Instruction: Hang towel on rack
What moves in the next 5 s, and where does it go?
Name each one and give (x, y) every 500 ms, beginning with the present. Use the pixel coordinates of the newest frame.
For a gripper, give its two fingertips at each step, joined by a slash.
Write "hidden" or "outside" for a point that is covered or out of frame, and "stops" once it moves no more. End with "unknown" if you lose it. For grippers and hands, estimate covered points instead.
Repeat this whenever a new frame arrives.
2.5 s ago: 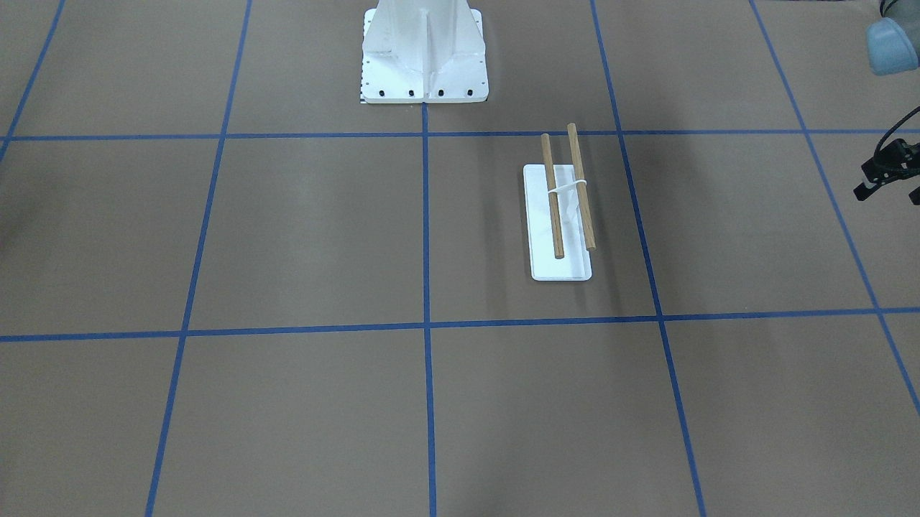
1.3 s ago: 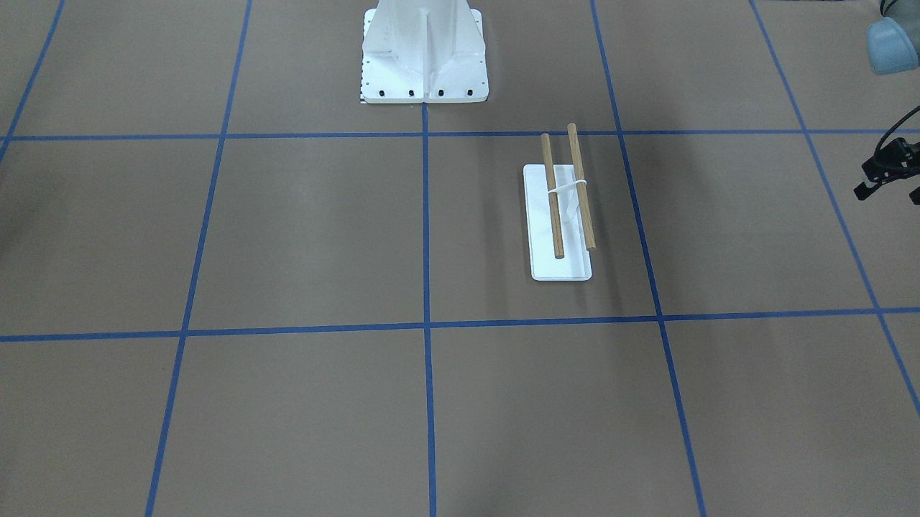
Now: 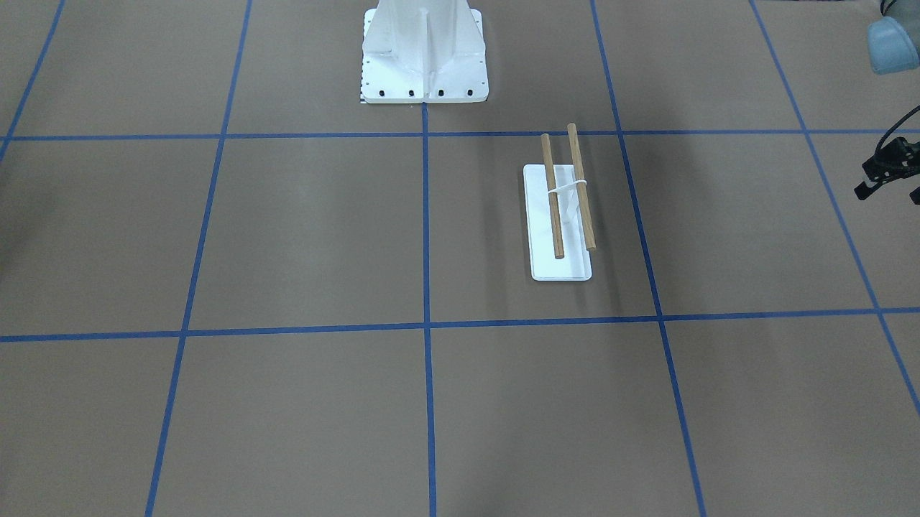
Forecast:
grey towel: hidden hidden hidden (122, 294) (200, 274) (273, 256) (318, 246) (362, 235) (408, 223) (415, 225) (421, 223)
robot's left gripper: (909, 202)/(858, 196) (907, 205)/(856, 200) (874, 227)/(827, 227) (792, 236)/(755, 247) (725, 226)/(700, 245) (659, 211)/(643, 240) (614, 195)/(602, 229) (554, 183)/(546, 219) (507, 173)/(498, 207) (483, 163)/(478, 200) (475, 163)/(475, 201)
robot's right gripper: outside outside outside (60, 261)/(60, 261) (176, 221)/(176, 221) (263, 200)/(262, 200) (328, 189)/(327, 189) (376, 176)/(376, 176) (404, 169)/(404, 169) (416, 172)/(415, 171) (420, 169)/(420, 169)

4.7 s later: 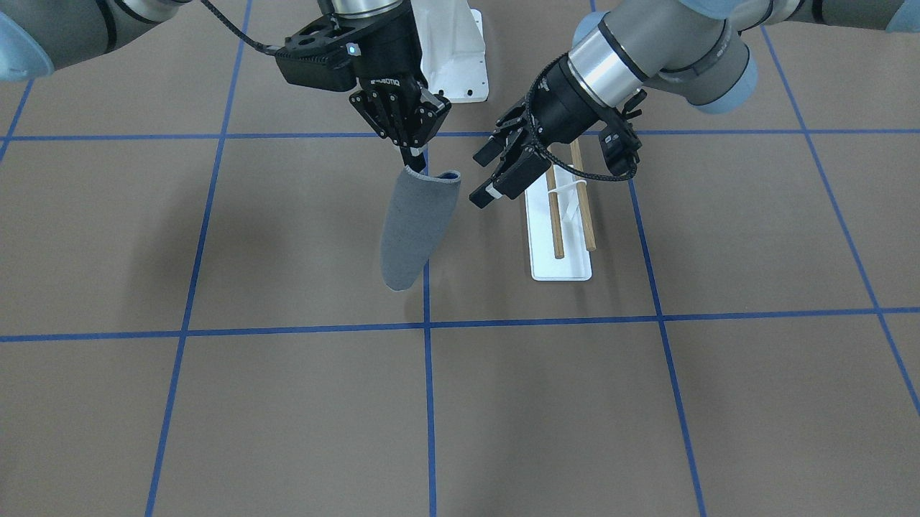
grey towel: (418, 225) (424, 220) (429, 216) (430, 215) (431, 213) (437, 209) (443, 204) (447, 193) (474, 179) (528, 169) (548, 172)
robot's left gripper: (478, 162)/(476, 199) (474, 162)/(474, 200) (470, 159)/(471, 195) (465, 157)/(465, 191) (459, 162)/(460, 187) (457, 174)/(457, 174) (459, 169)/(459, 170) (469, 151)/(468, 151) (470, 129)/(470, 129) (540, 122)/(540, 122) (591, 149)/(591, 148)
robot's right gripper: (417, 171)/(417, 171) (424, 165)/(424, 165) (431, 162)/(430, 162) (433, 160)/(433, 159) (433, 159)/(433, 159) (433, 159)/(433, 159) (442, 158)/(424, 155) (388, 138)/(332, 138) (314, 173)/(254, 170) (255, 191)/(191, 187) (240, 199)/(174, 195)

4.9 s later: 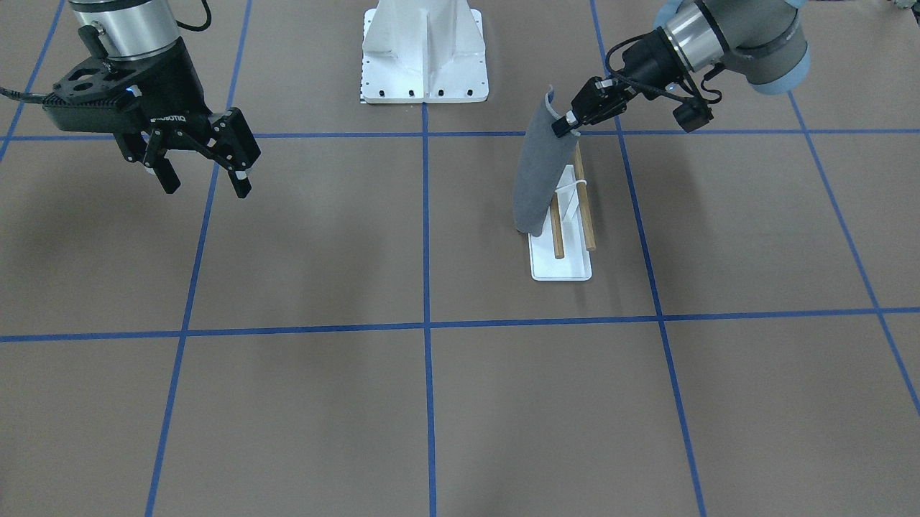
grey towel: (542, 168) (567, 184) (584, 196) (583, 199) (574, 203) (565, 207) stops
robot's left gripper: (579, 141)/(578, 141) (618, 168)/(617, 167) (640, 172)/(640, 172) (645, 180)/(644, 180) (664, 185)/(649, 183) (754, 210)/(737, 205) (915, 235)/(871, 228) outside/(915, 218) outside/(898, 204) (913, 195)/(854, 187) (896, 191)/(836, 176)
robot's right gripper: (241, 198)/(175, 194) (225, 206)/(157, 201) (194, 210)/(125, 205) (176, 211)/(105, 206) (166, 211)/(96, 206) (102, 210)/(27, 207) (29, 198)/outside outside outside outside outside

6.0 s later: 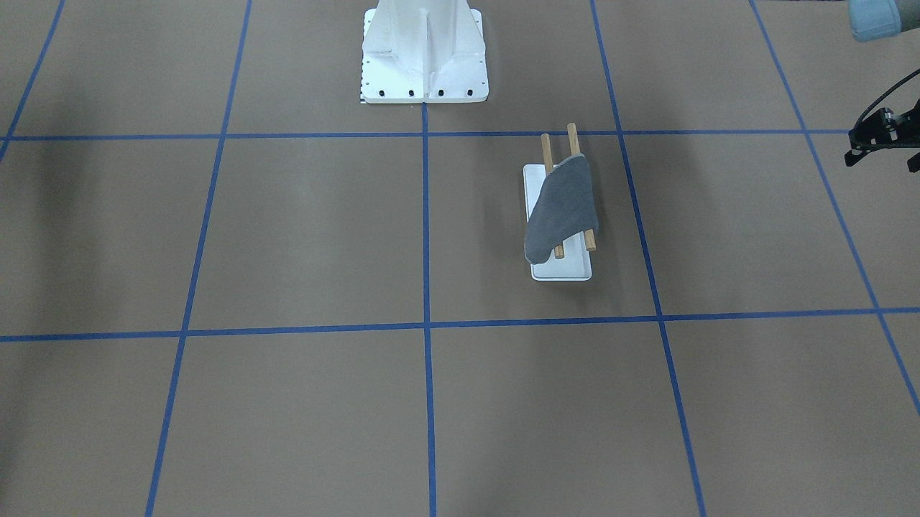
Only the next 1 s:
robot's left gripper: (908, 168)/(851, 162) (918, 171)/(862, 167) outside/(880, 166)

